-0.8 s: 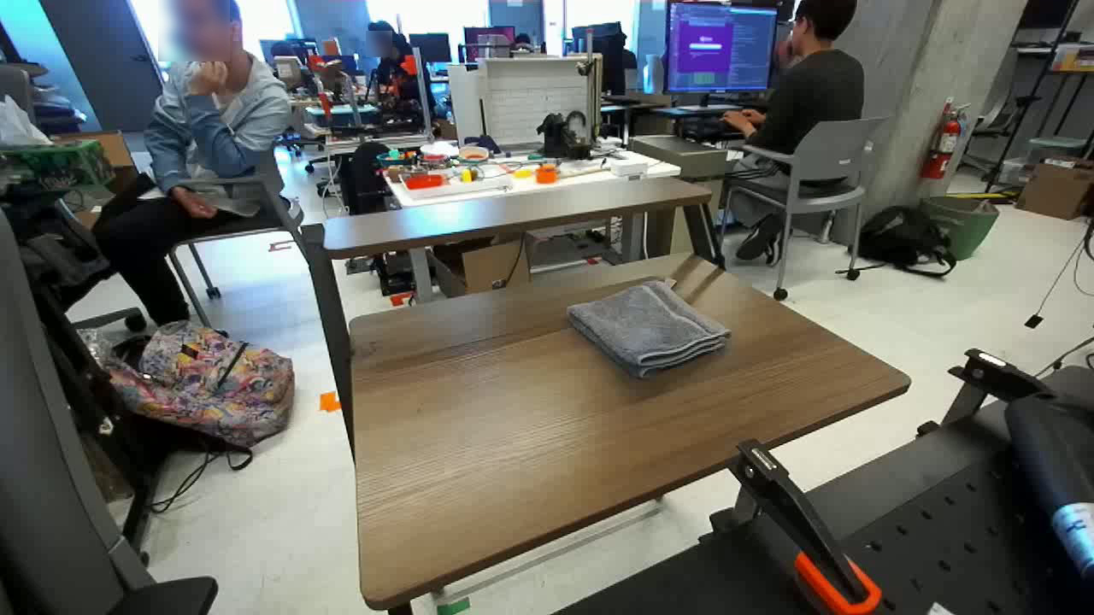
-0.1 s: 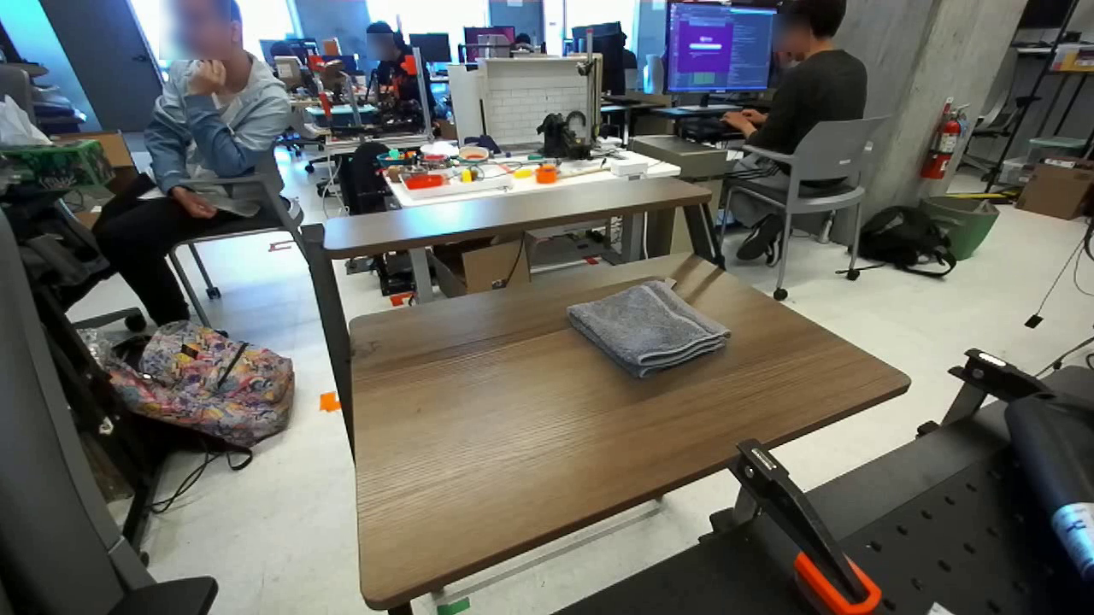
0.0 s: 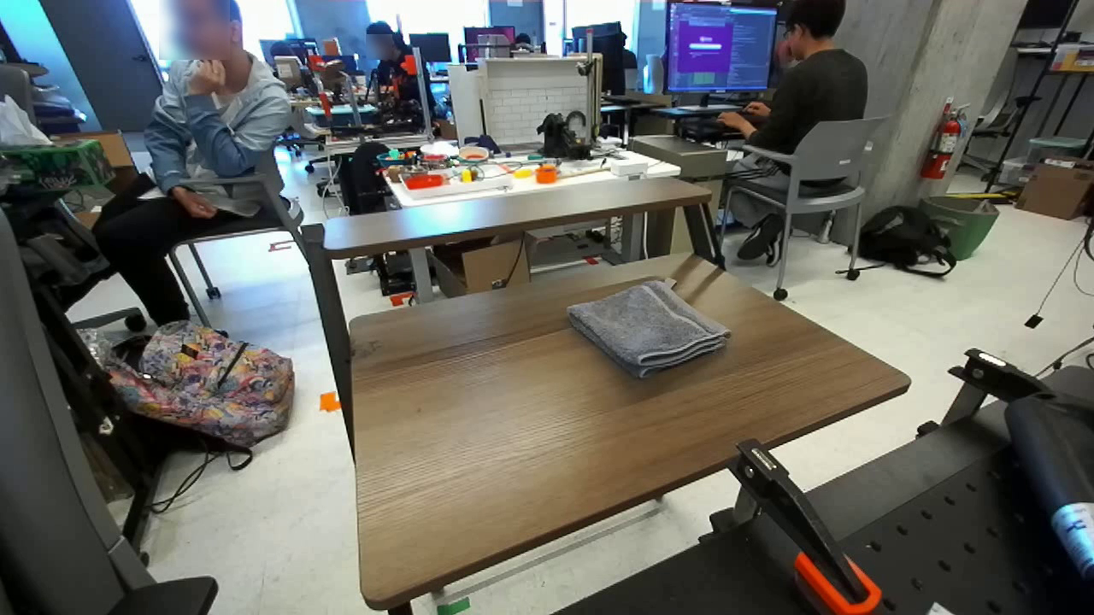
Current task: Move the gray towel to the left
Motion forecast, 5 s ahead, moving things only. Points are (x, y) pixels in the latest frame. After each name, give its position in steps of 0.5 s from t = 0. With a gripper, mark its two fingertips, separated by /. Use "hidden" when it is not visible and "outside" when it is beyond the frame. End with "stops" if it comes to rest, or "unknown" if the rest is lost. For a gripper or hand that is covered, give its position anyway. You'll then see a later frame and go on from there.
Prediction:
gray folded towel: (648, 326) (648, 326) (648, 326) (648, 326) (648, 326) (647, 327) (644, 328) (612, 336) (571, 347) (538, 363) (516, 377)
gripper: outside outside (957, 6)/outside (745, 138)/(666, 115) (696, 225)/(632, 211) (689, 281)/(629, 273) (690, 315)/(632, 312) (658, 323)/(600, 321) (616, 336)/(556, 334) (586, 350)/(523, 349) (564, 360)/(496, 360)

